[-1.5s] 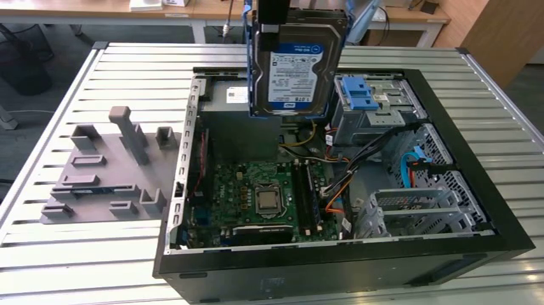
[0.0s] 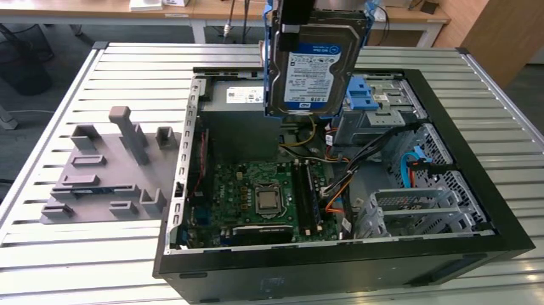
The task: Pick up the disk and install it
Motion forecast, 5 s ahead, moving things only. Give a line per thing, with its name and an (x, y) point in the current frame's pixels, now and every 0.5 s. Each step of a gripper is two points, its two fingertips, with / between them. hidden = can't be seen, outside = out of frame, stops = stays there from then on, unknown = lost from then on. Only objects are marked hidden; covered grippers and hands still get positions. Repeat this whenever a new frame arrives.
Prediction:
hard disk in blue caddy: (314, 63) (314, 63) (314, 63) (314, 63) (315, 65) (316, 69) (317, 73) (319, 76) (321, 79) (326, 81) (330, 83)
black two-finger gripper: (288, 51)/(287, 42) (288, 51)/(287, 42) (288, 51)/(287, 42) (288, 51)/(287, 42) (289, 53)/(288, 45) (289, 58)/(289, 49) (290, 62)/(289, 53) (291, 66)/(290, 57) (293, 69)/(293, 60) (298, 71)/(297, 61) (303, 72)/(302, 63)

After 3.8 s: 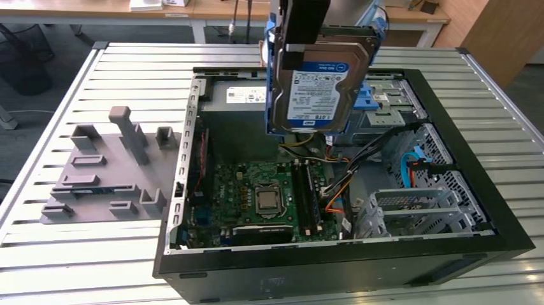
hard disk in blue caddy: (320, 79) (324, 81) (329, 82) (333, 84) (336, 88) (338, 94) (341, 100) (344, 106) (348, 110) (356, 113) (359, 118)
black two-finger gripper: (292, 69)/(291, 59) (296, 70)/(295, 61) (301, 72)/(300, 62) (306, 73)/(305, 64) (309, 77)/(308, 68) (310, 85)/(309, 75) (312, 92)/(311, 82) (314, 99)/(313, 89) (319, 103)/(317, 93) (327, 106)/(326, 96) (330, 112)/(329, 102)

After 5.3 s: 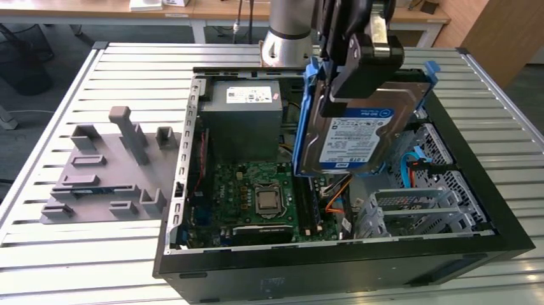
hard disk in blue caddy: (361, 121) (367, 125) (373, 129) (379, 132) (384, 135) (389, 138) (394, 141) (399, 142) (404, 144) stops
black two-finger gripper: (332, 116)/(331, 106) (339, 120)/(337, 110) (345, 125)/(343, 114) (352, 129)/(349, 118) (357, 133)/(355, 122) (362, 137)/(360, 126) (367, 141)/(365, 130) (373, 142)/(370, 131) (379, 144)/(376, 133) stops

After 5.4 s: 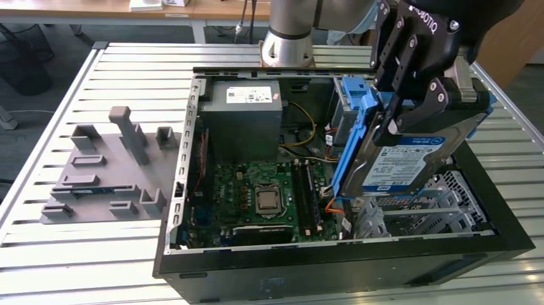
hard disk in blue caddy: (409, 145) (415, 144) (422, 144) (427, 146) (430, 147) (433, 148) (437, 149) (442, 151) stops
black two-finger gripper: (384, 145)/(381, 134) (392, 145)/(389, 134) (400, 146)/(396, 135) (405, 148)/(402, 137) (409, 149)/(406, 138) (412, 150)/(409, 139) (417, 152)/(413, 141) (422, 153)/(419, 142) (425, 154)/(421, 143) stops

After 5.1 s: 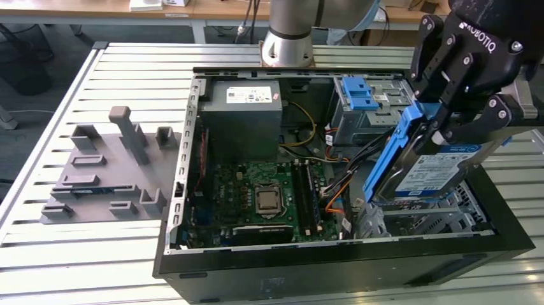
hard disk in blue caddy: (445, 152) (448, 152) (450, 153) (452, 154) (454, 154) (455, 155) (457, 156) stops
black two-finger gripper: (427, 154)/(423, 143) (430, 155)/(426, 144) (432, 156)/(428, 145) (435, 157)/(431, 146) (437, 158)/(433, 147) (439, 158)/(435, 147) (440, 159)/(436, 148) stops

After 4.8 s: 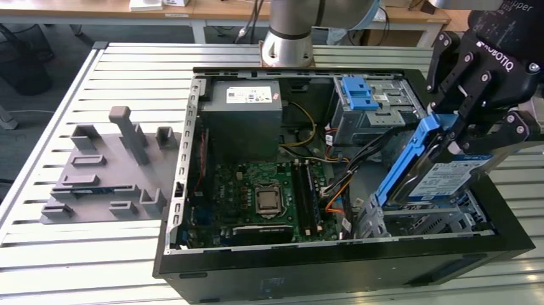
hard disk in blue caddy: (456, 159) (455, 160) (453, 161) (452, 162) (451, 164) (449, 166) (448, 167) (447, 169) (446, 170) stops
black two-finger gripper: (440, 163)/(436, 152) (439, 164)/(434, 153) (437, 165)/(433, 154) (436, 167)/(432, 156) (435, 168)/(431, 157) (433, 170)/(429, 159) (432, 171)/(428, 160) (431, 172)/(427, 162) (430, 174)/(426, 163) (429, 175)/(425, 165) (428, 177)/(423, 167)

